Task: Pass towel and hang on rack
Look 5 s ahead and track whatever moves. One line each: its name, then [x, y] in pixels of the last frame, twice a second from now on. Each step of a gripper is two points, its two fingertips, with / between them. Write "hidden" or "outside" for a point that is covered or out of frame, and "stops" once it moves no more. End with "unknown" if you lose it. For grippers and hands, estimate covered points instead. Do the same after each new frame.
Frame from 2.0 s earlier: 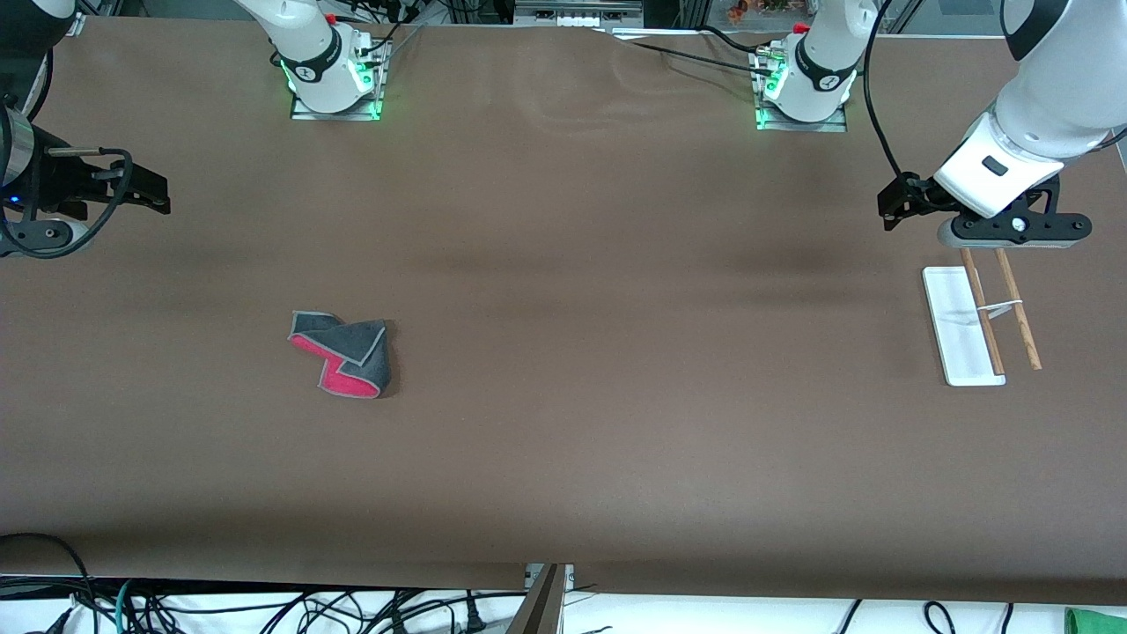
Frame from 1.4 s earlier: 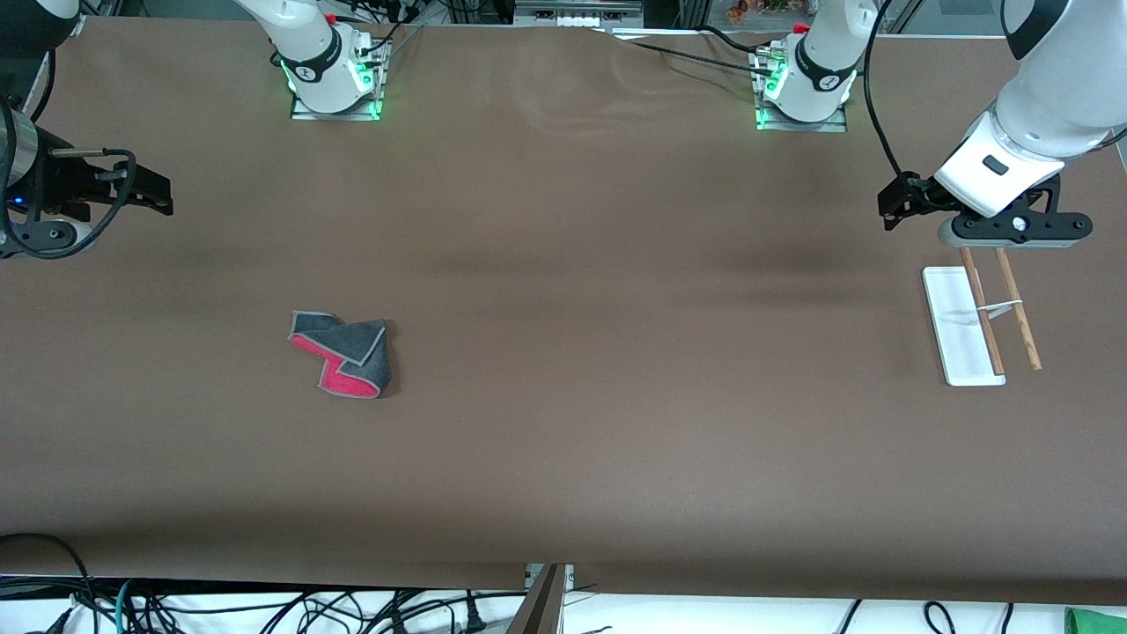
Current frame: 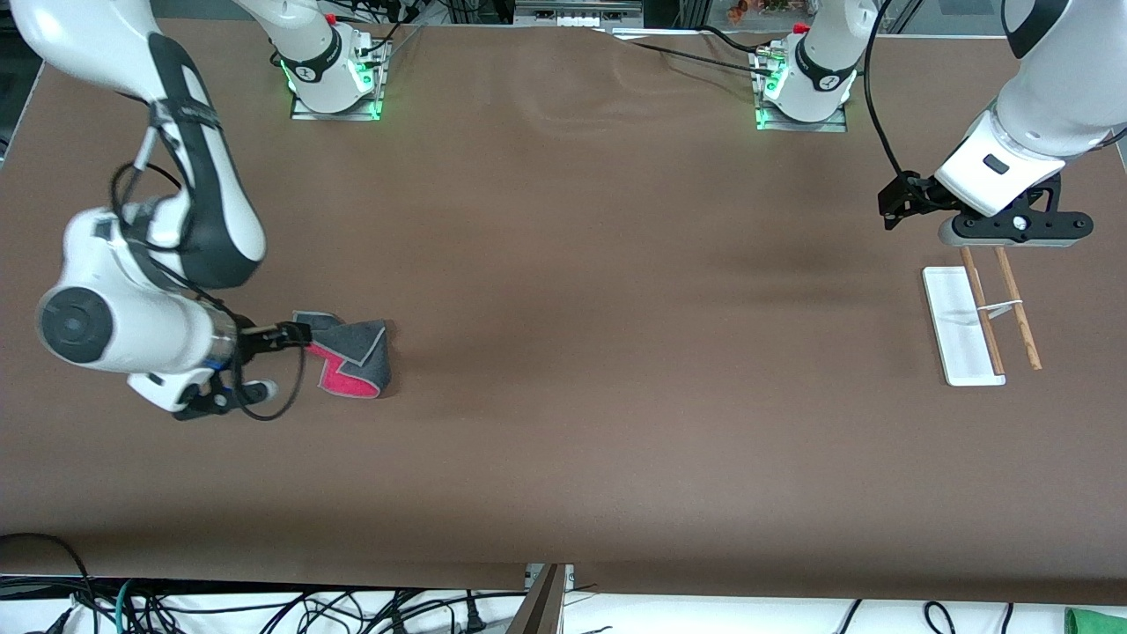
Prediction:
grey and pink towel: [345, 354] [345, 354] [346, 354] [347, 355] [349, 356] [381, 359] [416, 362] [451, 366] [515, 333] [560, 316] [583, 311]
robot's left gripper: [889, 223]/[960, 224] [889, 223]/[960, 224] [889, 223]/[960, 224] [889, 223]/[960, 224] [889, 223]/[960, 224] [889, 223]/[960, 224] [889, 223]/[960, 224] [889, 223]/[960, 224] [889, 223]/[960, 224] [877, 228]/[946, 229] [808, 239]/[865, 249]
robot's right gripper: [250, 354]/[304, 342] [299, 387]/[345, 366] [327, 393]/[367, 366] [339, 393]/[375, 363] [353, 379]/[372, 362] [368, 362]/[369, 361] [376, 356]/[376, 355] [432, 327]/[433, 327] [508, 284]/[509, 283] [564, 267]/[565, 266] [585, 267]/[586, 267]

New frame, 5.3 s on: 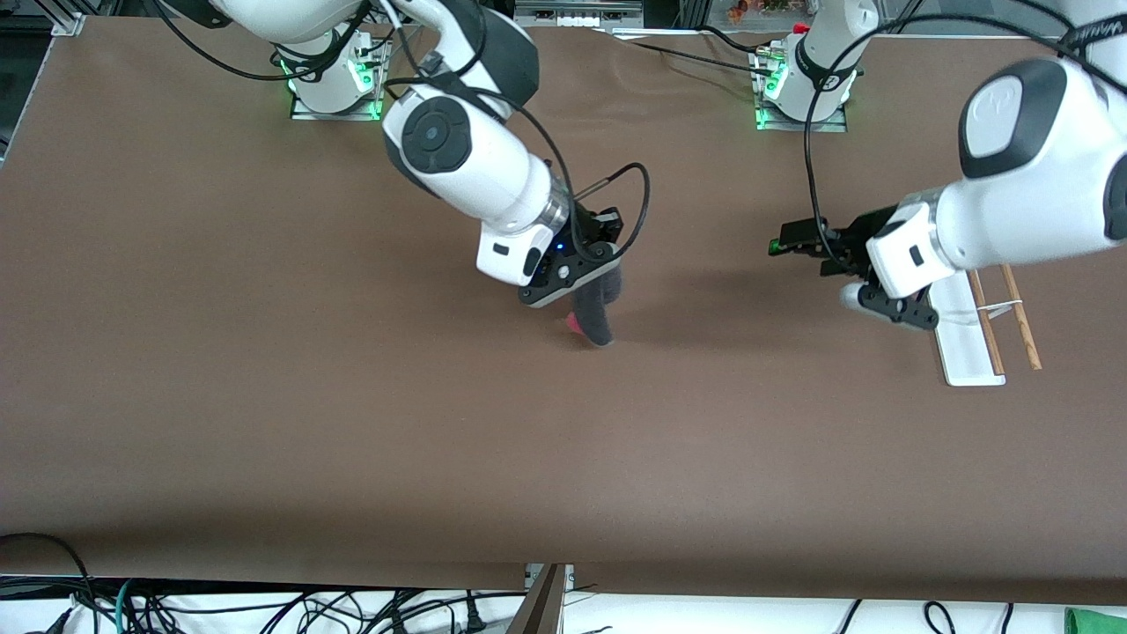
grey and pink towel: [595, 305] [614, 301] [621, 306] [627, 308] [627, 308] [627, 308] [629, 305] [630, 303] [630, 310] [640, 326] [705, 338]
robot's left gripper: [772, 248]/[819, 267] [761, 284]/[784, 308] [737, 306]/[740, 320] [716, 294]/[708, 322] [691, 290]/[673, 308] [676, 288]/[659, 304] [648, 284]/[639, 294] [648, 288]/[647, 288] [651, 289]/[650, 289] [659, 292]/[658, 293] [725, 305]/[725, 305]
robot's right gripper: [604, 261]/[605, 261] [631, 265]/[632, 265] [631, 276]/[632, 276] [633, 283]/[633, 283] [633, 283]/[633, 284] [633, 283]/[634, 283] [644, 270]/[645, 271] [644, 270]/[645, 271] [642, 270]/[646, 273] [623, 255]/[658, 278] [544, 267]/[599, 275]

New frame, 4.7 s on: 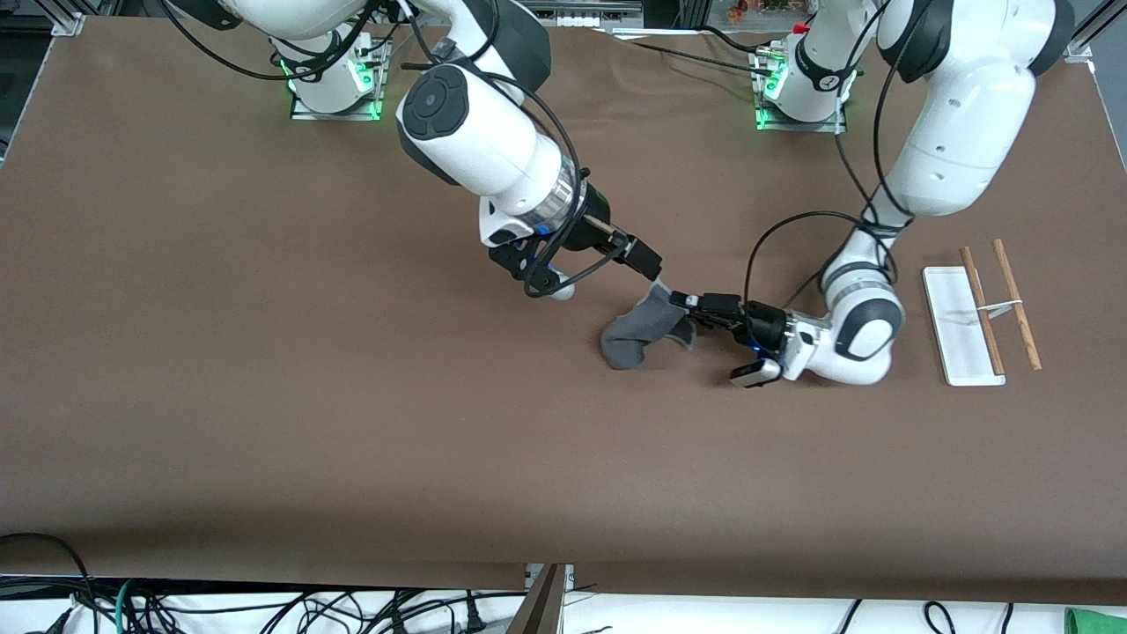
grey and pink towel: [645, 328] [736, 343] [860, 329] [952, 313] [1013, 296] [1027, 299] [1020, 310] [1014, 315] [1000, 315] stops
robot's left gripper: [670, 295]/[669, 296] [765, 304]/[765, 304] [901, 286]/[901, 287] [985, 264]/[986, 264] [1073, 242]/[1073, 242] [1103, 241]/[1103, 241] [1091, 267]/[1091, 267] [1085, 281]/[1094, 291] outside [1102, 298]/outside [1014, 296]/[1085, 313]
robot's right gripper: [610, 251]/[655, 275] [494, 274]/[552, 276] [315, 276]/[375, 272] [127, 277]/[197, 271] [59, 263]/[138, 254] [51, 221]/[130, 212] [47, 216]/[124, 204] [56, 203]/[131, 194] [62, 202]/[136, 195] stops

